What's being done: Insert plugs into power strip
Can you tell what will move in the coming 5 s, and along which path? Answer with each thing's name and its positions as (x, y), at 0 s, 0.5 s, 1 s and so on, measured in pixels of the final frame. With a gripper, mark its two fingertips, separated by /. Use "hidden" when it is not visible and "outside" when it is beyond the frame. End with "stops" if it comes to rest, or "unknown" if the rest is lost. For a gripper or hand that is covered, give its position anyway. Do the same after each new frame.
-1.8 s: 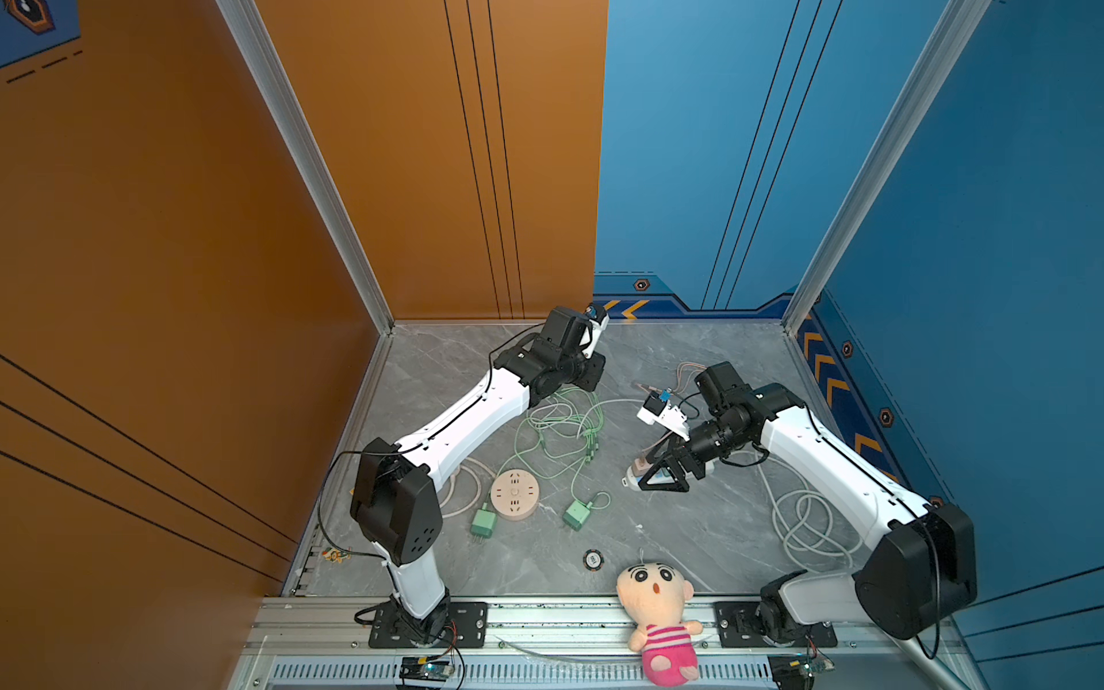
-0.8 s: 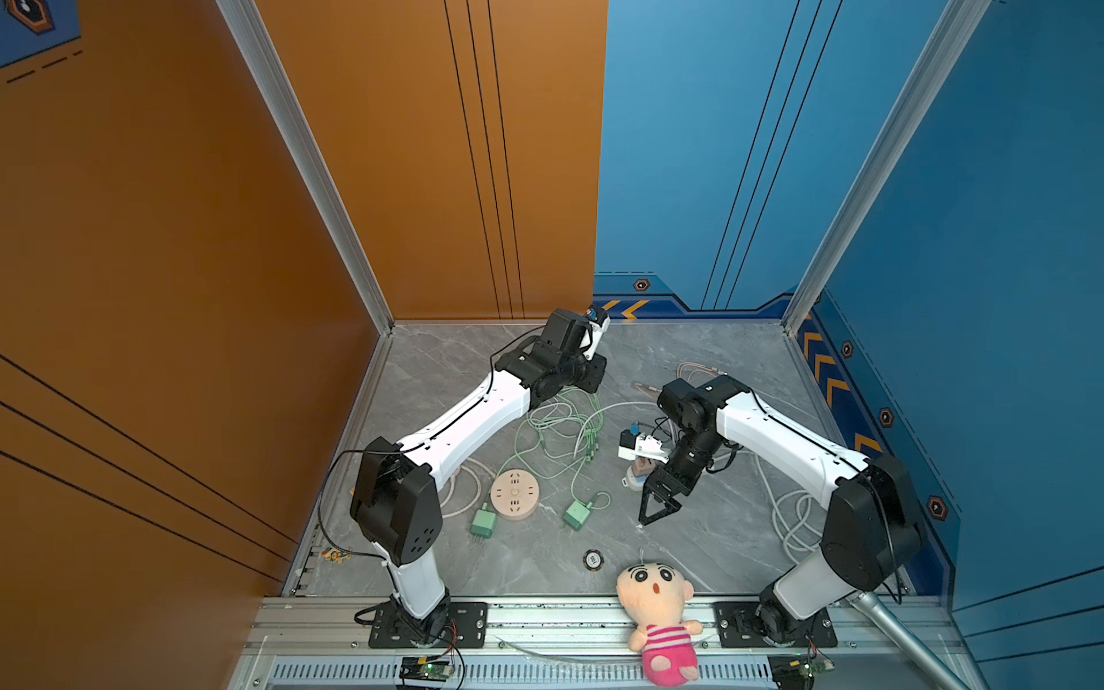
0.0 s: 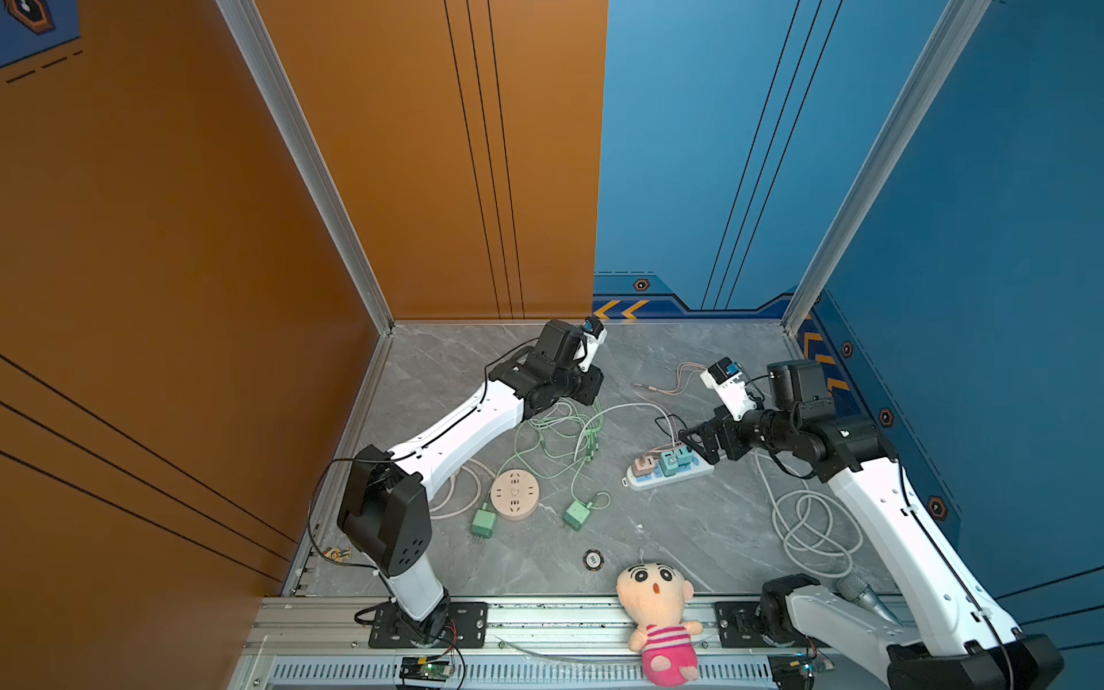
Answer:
white charging cable: (635, 411) (635, 411) (635, 411) (650, 395) (657, 378) (652, 395) (645, 407) stops
robot's left gripper: (594, 375)/(602, 379) (579, 418)/(594, 426) (572, 441)/(587, 447) (594, 402)/(595, 402) (616, 346)/(617, 347) (621, 362)/(634, 369) (583, 369)/(610, 383) (544, 458)/(574, 473) (554, 502)/(582, 522) (567, 510)/(585, 522) (562, 503)/(578, 512)
robot's right gripper: (681, 436)/(714, 414) (706, 375)/(744, 374) (704, 361)/(734, 364) (714, 351)/(737, 362) (697, 362)/(715, 366) (675, 377)/(684, 376) (656, 380)/(667, 377) (633, 392)/(646, 387) stops

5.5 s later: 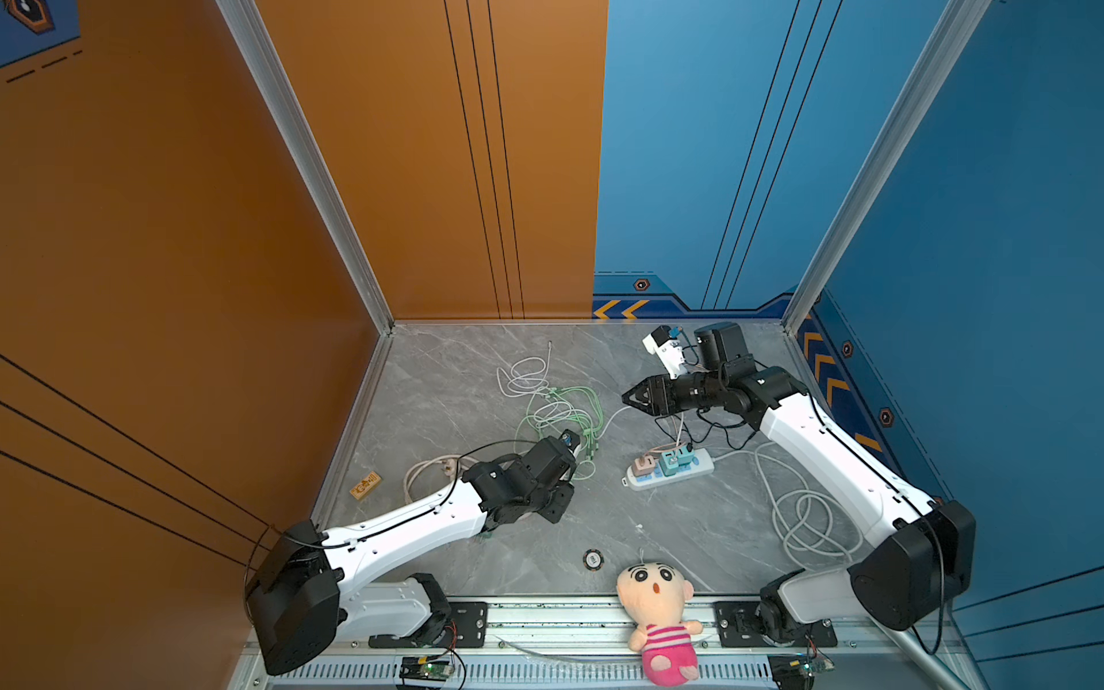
green plug adapter: hidden hidden (566, 479) (569, 481) (569, 481) hidden hidden hidden (588, 431) (596, 425) (610, 413)
robot's left gripper: (552, 483)/(568, 494) (549, 473)/(564, 486) (553, 475)/(567, 491) (556, 478)/(569, 494) (557, 476)/(571, 492) (557, 473)/(570, 489) (557, 475)/(570, 492) (552, 460)/(579, 493) (485, 460)/(487, 460) (483, 478)/(483, 478) (493, 483)/(493, 483)
robot's right gripper: (624, 399)/(636, 397) (602, 432)/(611, 429) (591, 446)/(601, 443) (580, 453)/(588, 450) (569, 469)/(577, 465) (567, 481)/(574, 476) (564, 488)/(568, 485) (565, 487)/(569, 484) (585, 442)/(591, 440) (601, 421)/(609, 420) (611, 417)/(618, 415)

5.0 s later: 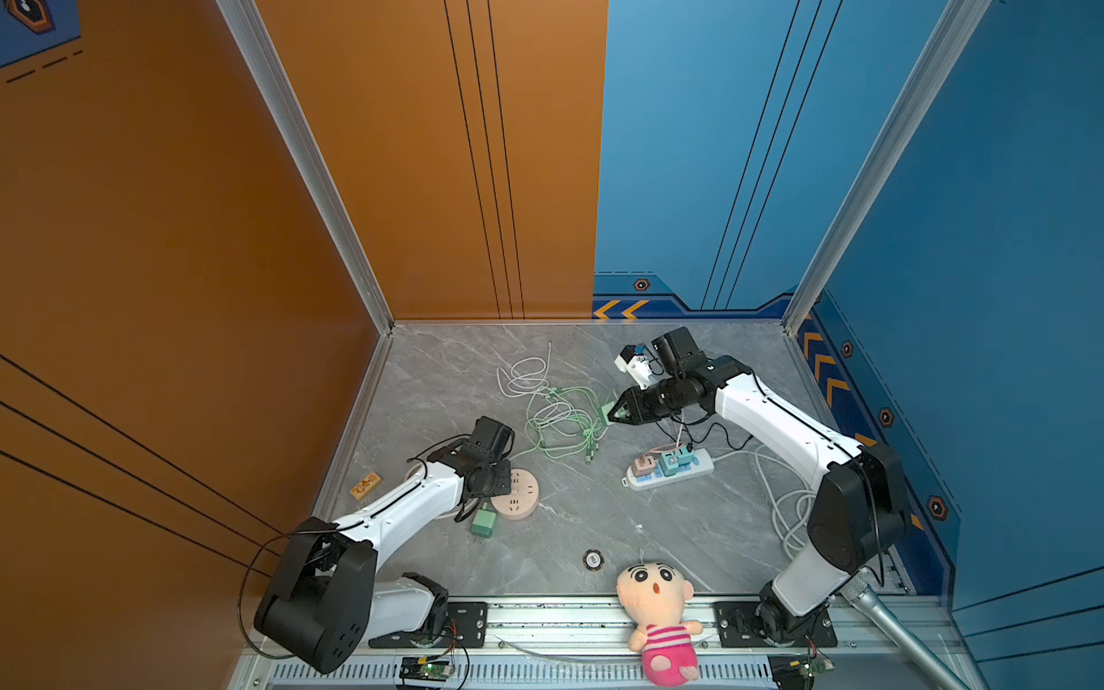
green plug adapter: (611, 412) (611, 415) (610, 418) (607, 422) (596, 437) (583, 445) hidden (578, 473) stops
round pink power strip: (514, 493) (518, 495) (519, 495) (528, 493) (546, 490) (559, 490) stops
robot's left gripper: (493, 482)/(494, 482) (496, 479)/(497, 479) (490, 490)/(490, 490) (503, 500)/(504, 500) (521, 492)/(522, 492) (531, 483)/(532, 483) (505, 473)/(506, 472) (502, 474)/(502, 474) stops
robot's right gripper: (611, 417)/(618, 416) (611, 420)/(619, 418) (611, 423)/(619, 422) (609, 424)/(617, 423) (596, 442)/(605, 439) (583, 452)/(592, 448) (583, 470)/(592, 466) (580, 481)/(590, 477) stops

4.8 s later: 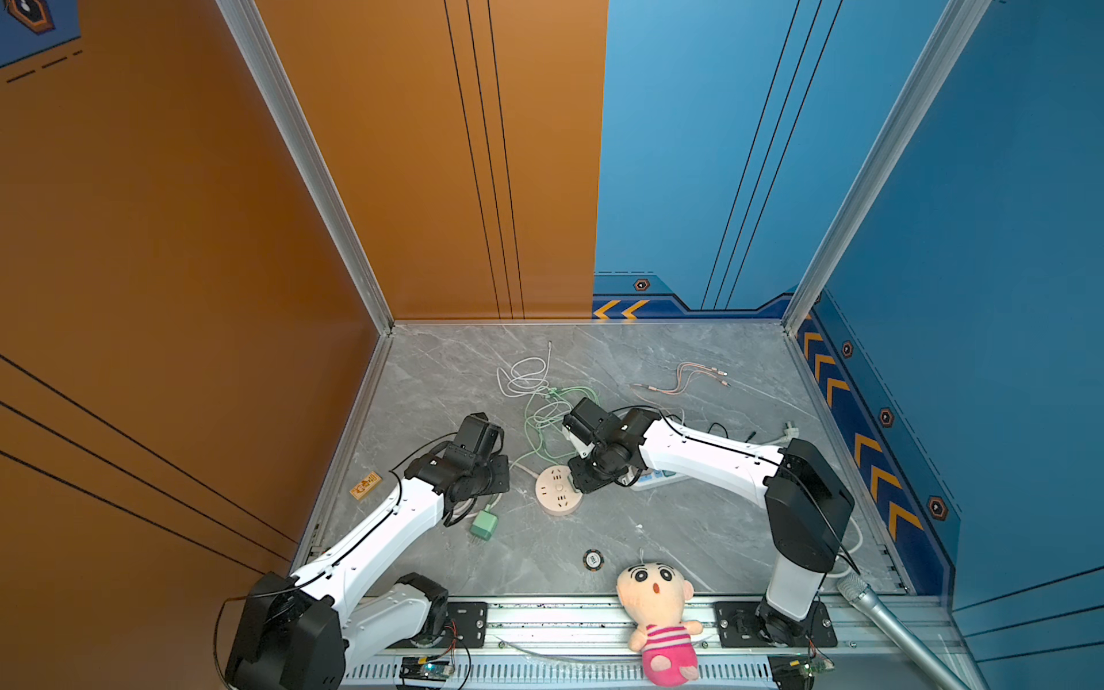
robot's left gripper: (496, 475)/(497, 475) (495, 476)/(496, 475) (494, 473)/(494, 473) (493, 470)/(494, 470) (493, 471)/(493, 471) (492, 472)/(493, 472) (483, 491)/(503, 487) (472, 520)/(503, 514) (461, 530)/(497, 522) (472, 531)/(499, 527) (483, 524)/(503, 522)
robot's right gripper: (578, 484)/(588, 480) (580, 482)/(590, 477) (578, 483)/(588, 478) (576, 484)/(586, 479) (577, 486)/(588, 482) (576, 488)/(586, 484) (574, 485)/(585, 480) (571, 488)/(587, 481) (563, 495)/(602, 475) (576, 478)/(617, 461) (592, 446)/(627, 442)

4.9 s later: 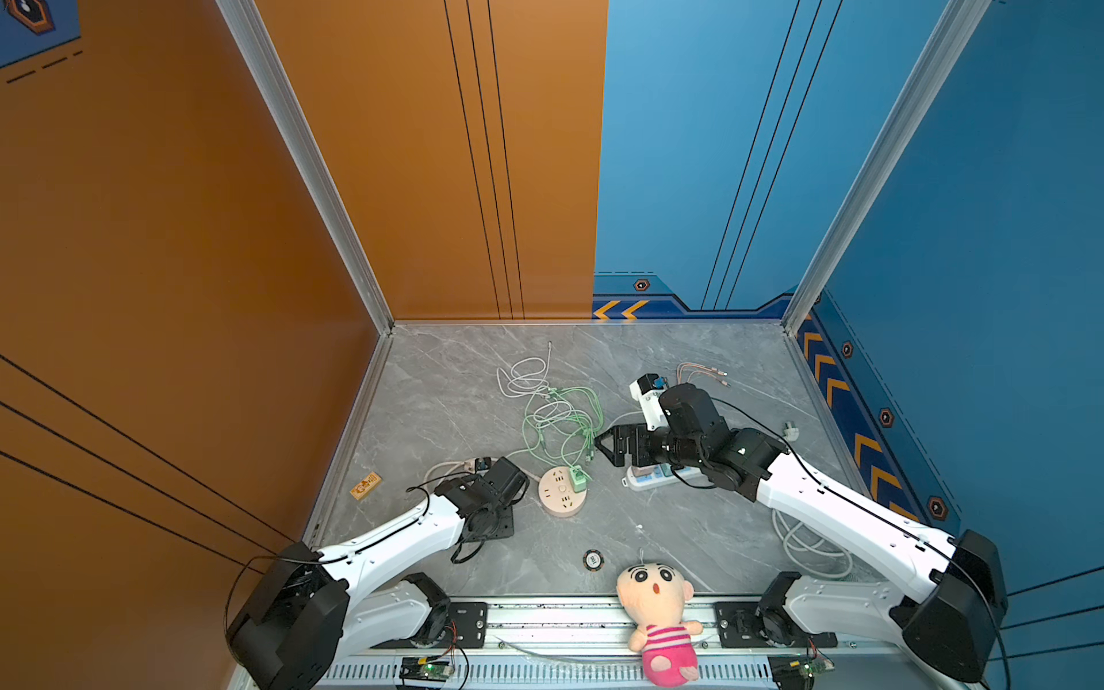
green plug adapter: hidden hidden (536, 488) (543, 482) (550, 479) (554, 480) hidden hidden hidden hidden (557, 471)
robot's left gripper: (482, 525)/(502, 523) (491, 523)/(511, 522) (511, 500)/(530, 505) (530, 484)/(547, 495) (539, 482)/(556, 495) (542, 482)/(558, 497) (543, 481)/(559, 496) (543, 482)/(557, 499) (537, 469)/(558, 498) (492, 438)/(529, 457) (446, 443)/(482, 442)
robot's right gripper: (595, 443)/(632, 439) (593, 441)/(621, 439) (577, 443)/(596, 440) (562, 467)/(578, 462) (555, 482)/(570, 477) (550, 486)/(561, 482) (548, 486)/(554, 485) (549, 491)/(555, 489) (552, 489)/(558, 486) (556, 461)/(564, 458) (549, 476)/(559, 472)

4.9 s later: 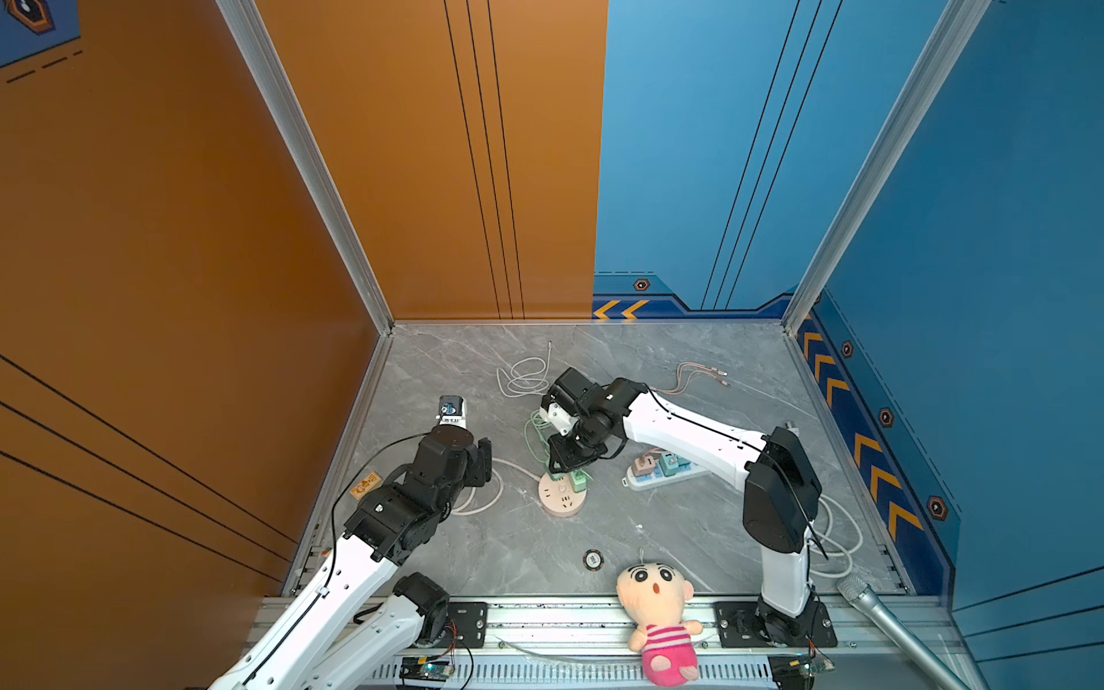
robot's right gripper: (553, 470)/(562, 466) (548, 483)/(559, 478) (550, 485)/(560, 481) stops

